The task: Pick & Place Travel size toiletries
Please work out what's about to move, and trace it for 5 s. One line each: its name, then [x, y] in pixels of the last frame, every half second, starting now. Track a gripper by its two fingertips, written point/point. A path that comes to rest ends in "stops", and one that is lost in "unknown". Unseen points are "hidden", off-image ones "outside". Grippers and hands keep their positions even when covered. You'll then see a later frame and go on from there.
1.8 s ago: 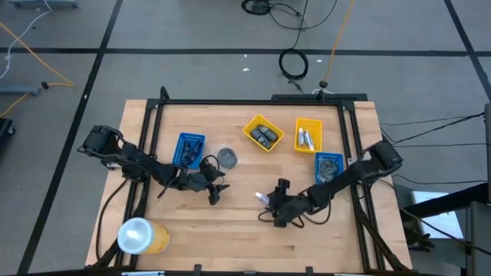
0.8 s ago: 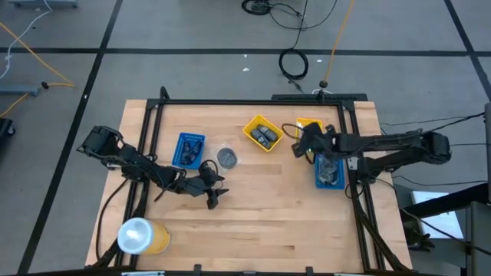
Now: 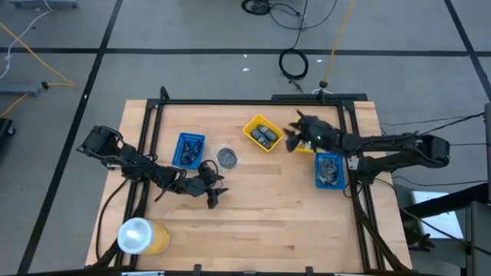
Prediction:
round gray plastic-wrapped soap: [227, 158] [227, 158] [228, 158] [231, 158] [233, 165] [234, 166] [234, 168] [235, 170] [236, 172] [237, 174] [237, 177]
robot's left gripper: [225, 179]/[229, 189] [224, 165]/[230, 174] [229, 156]/[233, 166] [230, 160]/[233, 168] [238, 173]/[238, 174] [242, 177]/[242, 178] [226, 152]/[233, 160] [234, 163]/[235, 164] [238, 162]/[239, 164] [230, 158]/[234, 164] [236, 166]/[236, 166]
robot's right gripper: [284, 126]/[290, 122] [270, 170]/[272, 161] [264, 186]/[265, 178] [264, 186]/[264, 178] [264, 187]/[265, 179] [264, 195]/[264, 186] stops

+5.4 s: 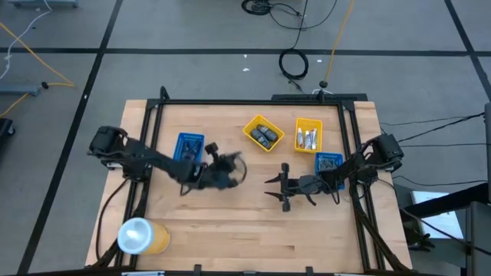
round gray plastic-wrapped soap: [226, 179] [227, 169] [228, 160] [249, 185] [258, 195] [259, 198] [260, 204] [284, 193] [308, 181] [327, 172] [329, 171]
robot's left gripper: [236, 154]/[236, 154] [242, 186]/[242, 186] [229, 159]/[229, 159] [254, 194]/[254, 194] [248, 204]/[248, 204] [249, 200]/[249, 200] [250, 199]/[250, 199] [242, 193]/[242, 194] stops
robot's right gripper: [264, 191]/[264, 183] [263, 191]/[264, 182] [263, 191]/[264, 182] [263, 191]/[264, 182] [262, 193]/[264, 182] [261, 196]/[262, 187] [262, 194]/[262, 193] [280, 188]/[280, 188] [322, 168]/[322, 168] [327, 167]/[327, 167] [327, 162]/[327, 161]

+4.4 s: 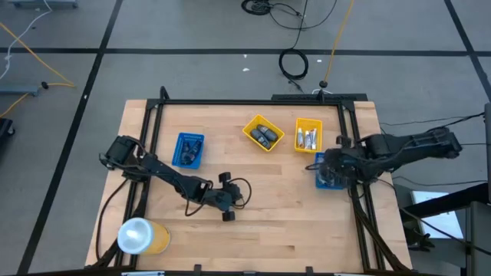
robot's right gripper: [329, 165]/[329, 165] [327, 162]/[327, 162] [327, 162]/[329, 155] [328, 168]/[329, 165] [326, 165]/[326, 165] [284, 163]/[284, 163] [303, 164]/[303, 164] [312, 170]/[312, 170] [310, 172]/[310, 172] [308, 173]/[308, 173] [306, 167]/[306, 167]

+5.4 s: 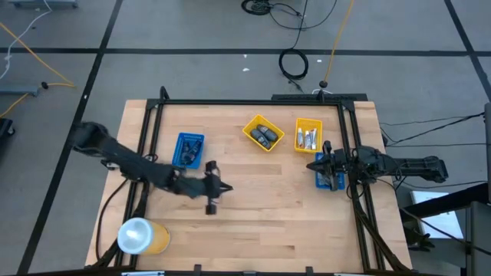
robot's left gripper: [234, 187]/[234, 189] [205, 168]/[205, 169] [190, 164]/[190, 165] [190, 166]/[190, 167] [192, 168]/[192, 168] [192, 161]/[192, 162] stops

